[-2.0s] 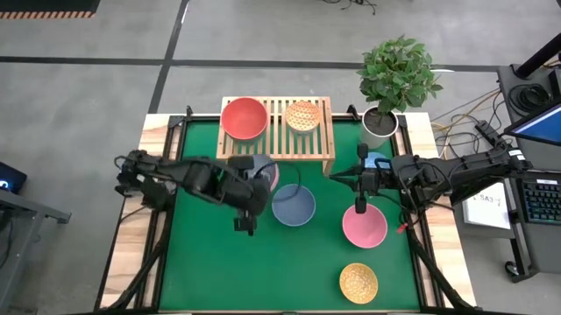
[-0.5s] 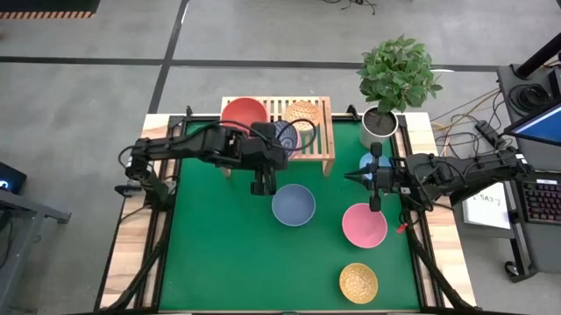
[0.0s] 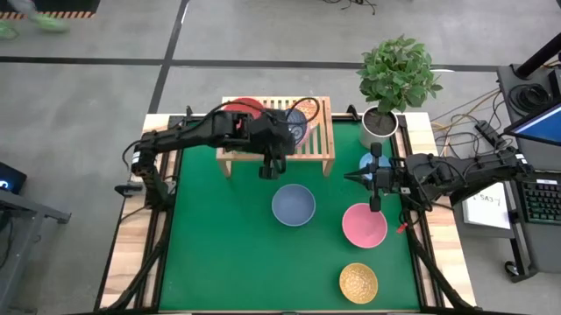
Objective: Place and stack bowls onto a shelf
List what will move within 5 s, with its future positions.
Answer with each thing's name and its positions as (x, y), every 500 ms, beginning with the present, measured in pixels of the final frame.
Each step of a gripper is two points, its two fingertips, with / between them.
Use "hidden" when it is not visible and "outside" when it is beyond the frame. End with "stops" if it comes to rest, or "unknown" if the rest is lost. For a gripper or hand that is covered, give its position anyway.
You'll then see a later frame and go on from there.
blue patterned bowl: (293, 128) (304, 116) (302, 108) (303, 110) stops
robot's left gripper: (289, 148)/(289, 148) (301, 135)/(301, 135) (298, 125)/(298, 125) (298, 126)/(298, 128) (298, 123)/(298, 129) (281, 132)/(282, 138) (268, 162)/(268, 168) (253, 170)/(254, 176) stops
robot's right gripper: (343, 176)/(343, 176) (343, 177)/(343, 177) (343, 177)/(343, 177) (343, 178)/(343, 178) (343, 178)/(343, 178) (331, 171)/(331, 171) (317, 136)/(317, 136) (312, 115)/(312, 115) (311, 116)/(311, 116) (310, 118)/(310, 118) (317, 104)/(317, 104)

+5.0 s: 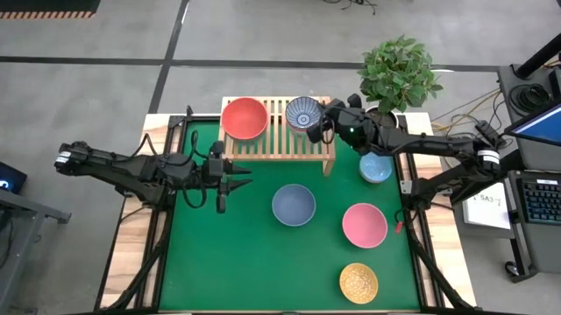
large slate blue bowl: (294, 205) (294, 205) (294, 205) (294, 205) (294, 205) (294, 205) (295, 204) (278, 192) (261, 144) (254, 99) (253, 102)
robot's left gripper: (253, 173)/(253, 179) (252, 173)/(253, 179) (246, 167)/(247, 173) (234, 163)/(235, 169) (230, 162)/(231, 168) (230, 162)/(231, 168) (231, 162)/(231, 168) (231, 162)/(231, 168) (218, 150)/(219, 156) (205, 146)/(207, 152) (205, 146)/(207, 152)
robot's right gripper: (317, 104)/(317, 104) (316, 104)/(316, 104) (319, 131)/(319, 131) (315, 186)/(315, 186) (297, 206)/(297, 200) (299, 228)/(298, 219) (299, 226)/(299, 224) (287, 218)/(287, 218) (265, 169)/(265, 169) (252, 124)/(252, 124) (252, 122)/(253, 122)

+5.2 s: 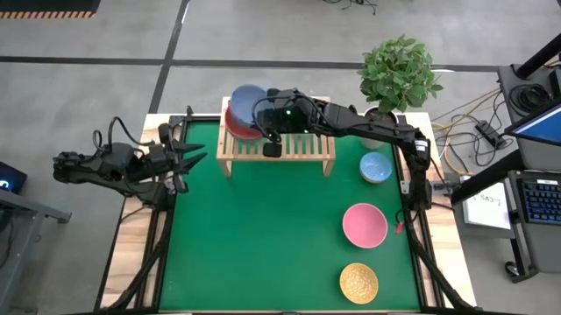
large slate blue bowl: (252, 107) (245, 117) stops
robot's right gripper: (252, 125)/(252, 123) (248, 125)/(249, 118) (247, 125)/(247, 124) (246, 122)/(246, 122) (253, 109)/(253, 109) (251, 108)/(251, 108) (275, 169)/(275, 169) (323, 187)/(323, 187) (355, 174)/(355, 174) (357, 173)/(357, 173) (355, 172)/(361, 169)

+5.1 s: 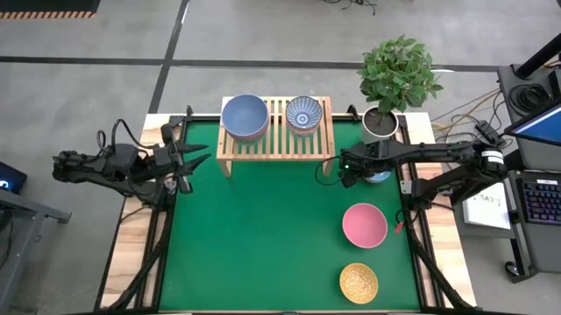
small light blue bowl: (375, 167) (376, 167) (379, 167) (371, 148) (339, 125) (307, 104) (304, 108) stops
robot's right gripper: (355, 172)/(362, 168) (360, 177)/(365, 173) (364, 177)/(364, 177) (339, 162)/(339, 162) (300, 131)/(300, 130) (297, 119)/(298, 119) (296, 120)/(300, 114) (291, 102)/(294, 100) (289, 92)/(289, 92) (288, 94)/(289, 94) (301, 96)/(301, 96)

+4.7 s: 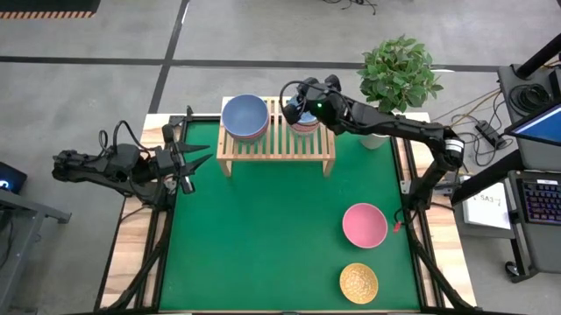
small light blue bowl: (304, 109) (302, 114) (295, 105) (292, 107) (298, 107) (305, 107) stops
robot's right gripper: (297, 88)/(297, 88) (301, 99)/(301, 99) (285, 100)/(285, 100) (291, 100)/(291, 100) (298, 100)/(299, 100) (297, 93)/(297, 92) (288, 99)/(288, 99) (289, 98)/(289, 98) (286, 109)/(286, 109) (294, 133)/(294, 133) (299, 182)/(301, 180)

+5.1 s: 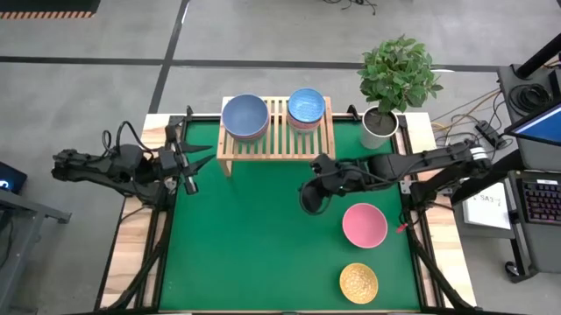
large pink bowl: (365, 225) (365, 225) (365, 225) (352, 225) (328, 215) (272, 160) (256, 115) (255, 103) (250, 111) (245, 113) (244, 111)
robot's right gripper: (298, 189)/(301, 186) (326, 234)/(333, 231) (340, 236)/(348, 231) (344, 236)/(344, 236) (312, 240)/(312, 240) (268, 192)/(268, 192) (251, 131)/(251, 131) (254, 126)/(255, 123) (254, 127)/(256, 121) (250, 126)/(251, 124) (252, 123)/(252, 122)

